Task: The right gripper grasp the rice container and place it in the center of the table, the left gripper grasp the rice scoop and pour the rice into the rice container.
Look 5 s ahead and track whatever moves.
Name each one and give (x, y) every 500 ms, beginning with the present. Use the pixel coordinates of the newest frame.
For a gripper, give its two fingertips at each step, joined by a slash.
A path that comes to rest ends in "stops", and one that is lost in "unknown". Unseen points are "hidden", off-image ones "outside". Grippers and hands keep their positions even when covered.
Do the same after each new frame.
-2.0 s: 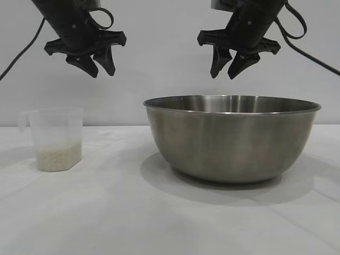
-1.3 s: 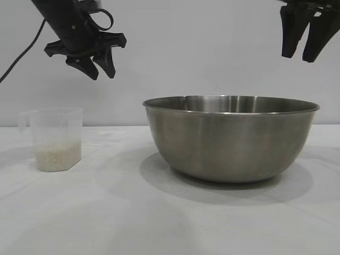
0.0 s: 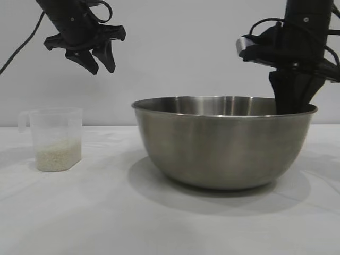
stainless steel bowl: (224, 141) (190, 147) (181, 148) stops
robot's left gripper: (104, 75)/(114, 73) (104, 75)/(114, 74) (104, 76)/(114, 74) (103, 70)/(114, 69) (103, 70)/(114, 69) (103, 65)/(114, 63) (103, 65)/(114, 63) (103, 66)/(114, 64) (85, 40)/(97, 40) (34, 40)/(46, 40) outside/(12, 70)
robot's right gripper: (288, 128)/(288, 128) (248, 130)/(248, 130) (230, 110)/(255, 115) (270, 70)/(293, 69) outside outside stops

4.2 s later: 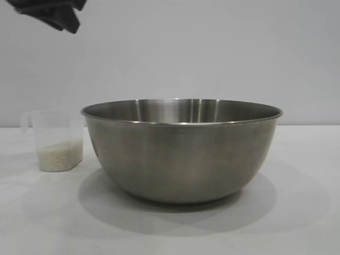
clear plastic measuring cup: (56, 139) (56, 139) (56, 139) (56, 139) (56, 139) (56, 139) (58, 138) (70, 110) (99, 73) (135, 65) (155, 59)
white rice: (59, 157) (59, 157) (59, 157) (59, 157) (59, 157) (59, 157) (61, 156) (71, 127) (99, 94) (138, 94) hidden
robot's left gripper: (70, 29)/(79, 30) (15, 58)/(30, 57) outside/(5, 83) outside/(8, 131) outside/(9, 150) (14, 149)/(29, 151) (27, 140)/(42, 142) (47, 131)/(47, 131) (110, 6)/(110, 6) (169, 28)/(169, 28) (190, 29)/(190, 29)

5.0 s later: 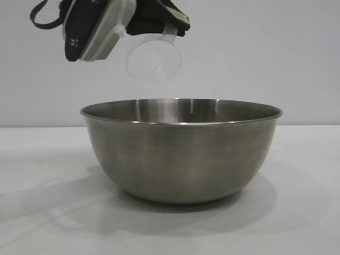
clear plastic measuring cup: (155, 59) (114, 58) (74, 57) (47, 80) (41, 126) (43, 146) stops
robot's left gripper: (190, 29)/(190, 29) (179, 14)/(179, 14) (97, 34)/(97, 34) (36, 68)/(36, 68) (30, 124)/(30, 124) (6, 157)/(19, 159) outside outside outside stops

